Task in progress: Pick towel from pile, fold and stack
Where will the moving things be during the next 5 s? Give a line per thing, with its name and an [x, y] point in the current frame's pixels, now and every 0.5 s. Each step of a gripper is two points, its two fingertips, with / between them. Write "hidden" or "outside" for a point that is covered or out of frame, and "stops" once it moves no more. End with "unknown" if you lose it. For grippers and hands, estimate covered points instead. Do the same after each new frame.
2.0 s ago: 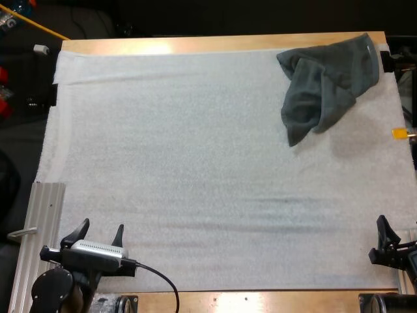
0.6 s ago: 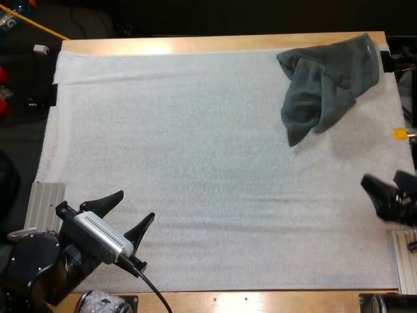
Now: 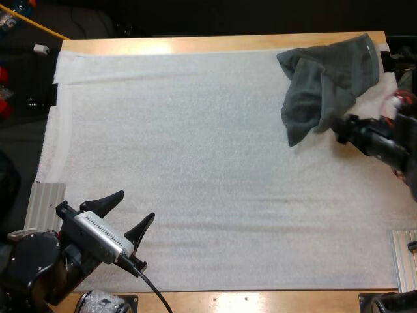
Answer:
dark gray towel: [313, 100] [313, 100] [313, 100] [313, 100] [321, 110] [262, 155] [227, 188] [220, 158] [220, 155] stops
robot's left gripper: [127, 196]/[154, 214] [127, 196]/[154, 214] [127, 196]/[154, 214] [127, 196]/[154, 214] [127, 196]/[154, 214] [127, 196]/[154, 214] [127, 196]/[154, 214] [127, 196]/[154, 214] [127, 196]/[154, 214] [127, 201]/[155, 219] [127, 219]/[154, 235]
robot's right gripper: [335, 119]/[367, 117] [322, 112]/[353, 113] [318, 113]/[341, 114] [335, 105]/[335, 105] [341, 67]/[341, 67] [271, 131]/[272, 131] [221, 141]/[221, 141] [212, 98]/[228, 91] [222, 130]/[257, 115] [207, 173]/[238, 148] [199, 197]/[212, 185]

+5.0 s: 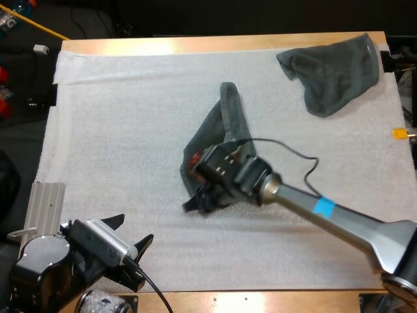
dark gray towel: [220, 155] [220, 155] [220, 155] [228, 160] [246, 176] [257, 186] [263, 191] [265, 192] [265, 192] [265, 192] [267, 178]
robot's right gripper: [199, 197]/[212, 185] [194, 212]/[205, 201] [197, 206]/[209, 196] [214, 207]/[214, 207] [274, 228]/[274, 228] [316, 224]/[317, 224] [294, 215]/[320, 195] [277, 190]/[293, 179] [269, 194]/[283, 184] [274, 192]/[282, 187] [269, 141]/[270, 140]

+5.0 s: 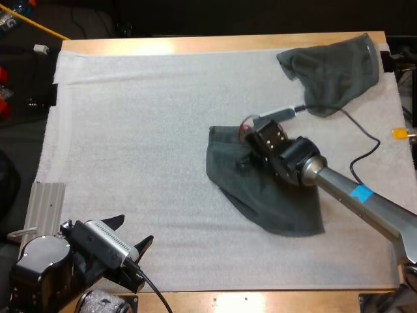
dark gray towel: [267, 178] [274, 162] [275, 158] [275, 158] [275, 158] [275, 158] [276, 160] [278, 162] stops
robot's left gripper: [127, 219]/[154, 236] [127, 219]/[154, 236] [127, 219]/[154, 235] [127, 219]/[154, 235] [127, 219]/[154, 235] [127, 225]/[153, 241] [127, 224]/[153, 241] [168, 194]/[191, 211] [218, 183]/[238, 198] [228, 180]/[247, 194] [233, 184]/[250, 197]
robot's right gripper: [269, 141]/[270, 140] [293, 108]/[300, 106] [295, 135]/[322, 123] [312, 170]/[339, 158] [314, 201]/[341, 195] [318, 199]/[337, 199] [325, 201]/[328, 201] [335, 203]/[336, 203] [338, 212]/[339, 212] stops

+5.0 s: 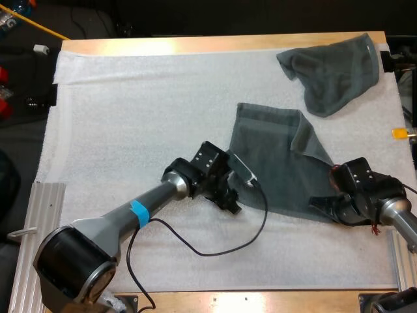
dark gray towel: [279, 164] [280, 164] [277, 169] [265, 181] [272, 228] [261, 228] [251, 198] [251, 197] [250, 192] stops
robot's left gripper: [233, 184]/[250, 197] [244, 192]/[249, 197] [244, 188]/[245, 189] [215, 187]/[216, 188] [212, 221]/[213, 223] [210, 189]/[212, 190] [205, 145]/[206, 146] [201, 146]/[214, 149] [196, 132]/[215, 138] [169, 137]/[191, 144] [144, 191]/[167, 198]
robot's right gripper: [338, 213]/[340, 213] [338, 213]/[340, 213] [332, 215]/[334, 215] [326, 188]/[328, 188] [343, 205]/[344, 205] [321, 193]/[322, 193] [298, 144]/[299, 144] [288, 140]/[294, 142] [278, 112]/[298, 116] [300, 141]/[325, 138] [332, 202]/[358, 196]

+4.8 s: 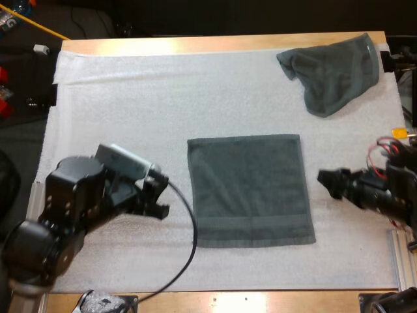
robot's left gripper: [151, 168]/[174, 175] [142, 213]/[164, 219] [157, 228]/[177, 232] [159, 228]/[178, 232] [160, 228]/[179, 232] [161, 224]/[180, 229] [164, 218]/[188, 229] [189, 223]/[211, 238] [207, 227]/[227, 244] [206, 236]/[224, 248] [213, 241]/[215, 242]
robot's right gripper: [320, 174]/[346, 170] [340, 229]/[367, 221] [326, 243]/[343, 239] [313, 234]/[330, 233] [306, 233]/[322, 233] [309, 235]/[313, 235] [312, 229]/[313, 229] [316, 231]/[317, 231] stops

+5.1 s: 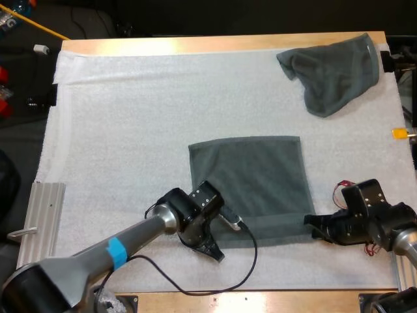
dark gray towel: [251, 193] [255, 217] [251, 194] [250, 192] [250, 189] [248, 187] stops
robot's left gripper: [213, 242]/[214, 242] [213, 259]/[214, 260] [215, 211]/[216, 211] [209, 198]/[209, 198] [207, 185]/[219, 183] [207, 167]/[224, 166] [192, 168]/[211, 170] [165, 209]/[187, 209] [160, 218]/[180, 217] [161, 218]/[179, 212] [161, 219]/[179, 213]
robot's right gripper: [318, 230]/[319, 230] [323, 247]/[324, 247] [306, 203]/[307, 204] [302, 184]/[303, 185] [287, 161]/[306, 172] [286, 142]/[302, 146] [295, 159]/[321, 153] [311, 186]/[341, 175] [322, 173]/[352, 164] [319, 166]/[344, 162] [303, 175]/[324, 173]

